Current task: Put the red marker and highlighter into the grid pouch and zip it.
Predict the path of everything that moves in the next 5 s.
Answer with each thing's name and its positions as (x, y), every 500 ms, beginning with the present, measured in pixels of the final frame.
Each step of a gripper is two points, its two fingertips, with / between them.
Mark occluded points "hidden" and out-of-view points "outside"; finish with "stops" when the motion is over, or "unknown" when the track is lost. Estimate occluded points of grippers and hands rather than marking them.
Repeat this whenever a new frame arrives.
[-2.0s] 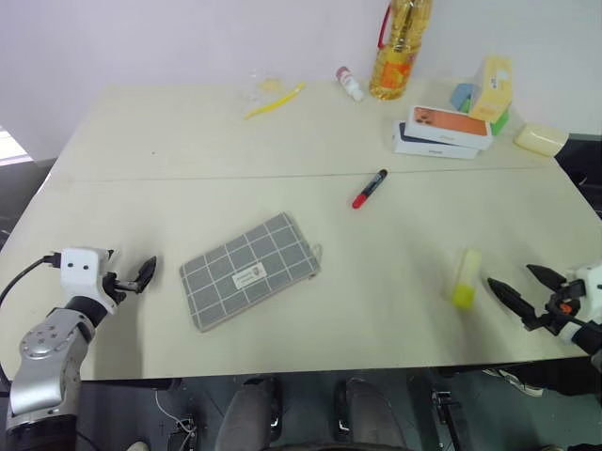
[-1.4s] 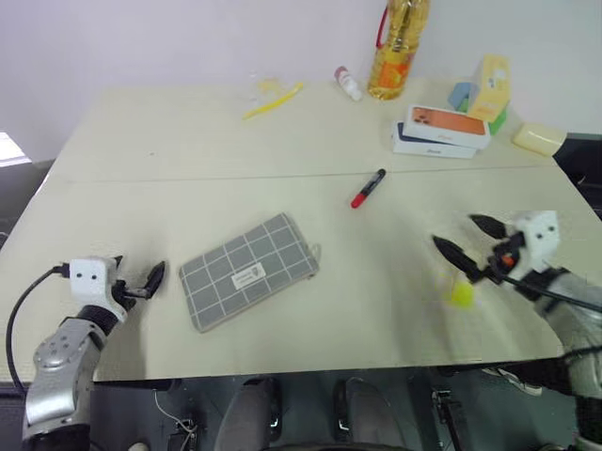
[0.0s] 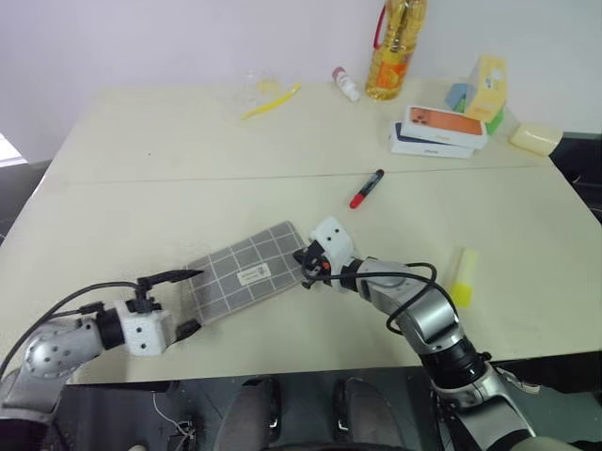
gray grid pouch: (248, 272) (249, 265) (270, 236) (287, 219) (298, 220) (329, 202) (309, 177) (279, 174) (280, 181) (285, 185) (294, 191)
red and black marker: (368, 189) (368, 189) (368, 189) (368, 189) (368, 189) (368, 189) (368, 189) (366, 188) (362, 187) hidden (352, 182)
left gripper: (204, 271)/(201, 324) (226, 284)/(222, 290) (242, 253)/(244, 256) (256, 236)/(261, 239) (267, 237)/(273, 241) (296, 225)/(300, 229) (274, 201)/(279, 206) (249, 197)/(253, 201) (253, 204)/(258, 209) (256, 208)/(261, 212) (261, 212)/(266, 217)
right gripper: (293, 254)/(297, 251) (295, 250)/(300, 247) (315, 229)/(334, 215) (327, 210)/(349, 194) (332, 212)/(338, 209) (307, 237)/(313, 229) (311, 255)/(326, 221) (351, 194)/(372, 179) (366, 182)/(377, 179) (376, 179)/(384, 176) (361, 189)/(367, 182)

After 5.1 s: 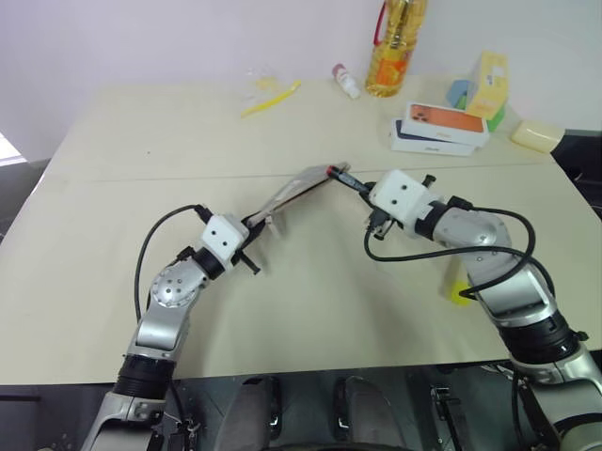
gray grid pouch: (296, 192) (296, 192) (296, 193) (296, 191) (297, 194) (305, 205) (323, 227) (323, 225) (327, 220) (333, 216) (340, 211)
red and black marker: (352, 182) (352, 185) (352, 188) (351, 191) (353, 191) (350, 202) (331, 236) (345, 234) hidden hidden (358, 213)
yellow highlighter: (466, 278) (466, 278) (466, 278) (466, 278) (466, 278) (466, 278) (466, 278) (466, 278) (461, 257) (455, 232) (449, 206)
left gripper: (262, 213)/(267, 218) (262, 214)/(267, 218) (262, 214)/(266, 219) (263, 216)/(267, 222) (264, 220)/(269, 225) (269, 224)/(273, 231) (280, 235)/(281, 243) (285, 241)/(286, 248) (290, 235)/(293, 242) (295, 230)/(298, 237) (299, 225)/(303, 232)
right gripper: (357, 191)/(363, 183) (358, 193)/(364, 186) (359, 197)/(365, 189) (359, 199)/(365, 191) (362, 199)/(367, 190) (359, 209)/(363, 200) (340, 241)/(345, 230) (335, 237)/(346, 185) (376, 223)/(394, 184) (413, 221)/(427, 196) (450, 218)/(461, 208)

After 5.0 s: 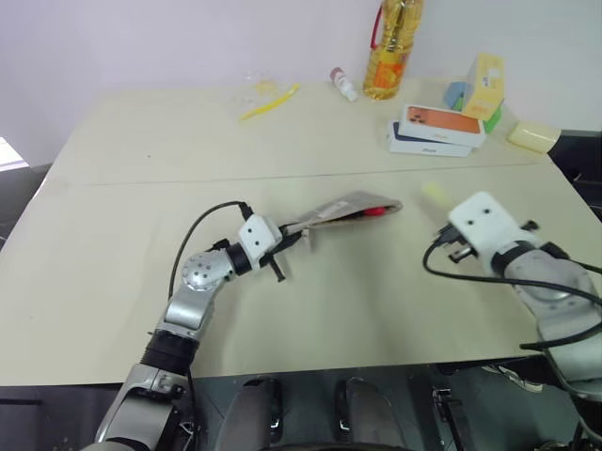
gray grid pouch: (340, 211) (331, 206) (337, 213) (344, 226) (340, 208) (338, 180) (338, 178) (339, 178) (337, 183) (324, 197) (320, 212)
red and black marker: (358, 213) (341, 207) hidden hidden hidden (363, 171) (363, 168) (363, 169) (364, 170) hidden hidden
yellow highlighter: (449, 206) (394, 212) (383, 218) (357, 229) (344, 211) (345, 177) (345, 176) (345, 176) (346, 178) hidden hidden
left gripper: (299, 225)/(303, 232) (289, 219)/(293, 225) (293, 223)/(298, 230) (306, 232)/(308, 240) (296, 218)/(301, 225) (296, 197)/(303, 202) (297, 198)/(303, 202) (297, 198)/(304, 203) (296, 199)/(302, 203) (286, 205)/(292, 207) (256, 218)/(270, 228)
right gripper: (450, 218)/(461, 208) (399, 225)/(408, 210) (389, 228)/(396, 211) (360, 236)/(360, 213) (335, 224)/(350, 186) (310, 223)/(333, 200) (304, 217)/(319, 207) (303, 215)/(315, 206) (328, 204)/(332, 201) (406, 167)/(410, 163) (405, 216)/(420, 201)

